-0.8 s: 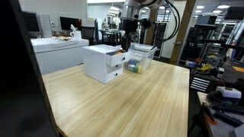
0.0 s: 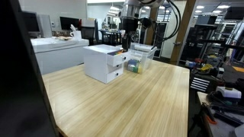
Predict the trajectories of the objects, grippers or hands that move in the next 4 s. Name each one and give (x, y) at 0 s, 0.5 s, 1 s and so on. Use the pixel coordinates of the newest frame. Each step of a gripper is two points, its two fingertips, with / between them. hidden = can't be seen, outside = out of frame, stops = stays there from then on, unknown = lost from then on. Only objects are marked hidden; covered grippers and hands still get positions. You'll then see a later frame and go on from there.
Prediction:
white three-drawer organizer: (105, 63) (105, 63) (104, 63) (104, 63) (104, 63) (104, 63) (100, 62) stops
small orange object: (120, 53) (120, 53) (119, 53) (120, 53) (120, 53) (120, 53) (114, 51) stops
gripper: (125, 56)/(124, 56) (123, 55)/(123, 55) (123, 55)/(122, 55) (126, 38)/(123, 38) (137, 49)/(136, 49) (130, 58)/(130, 58) (122, 58)/(122, 58) (127, 60)/(125, 62) (135, 51)/(128, 54)

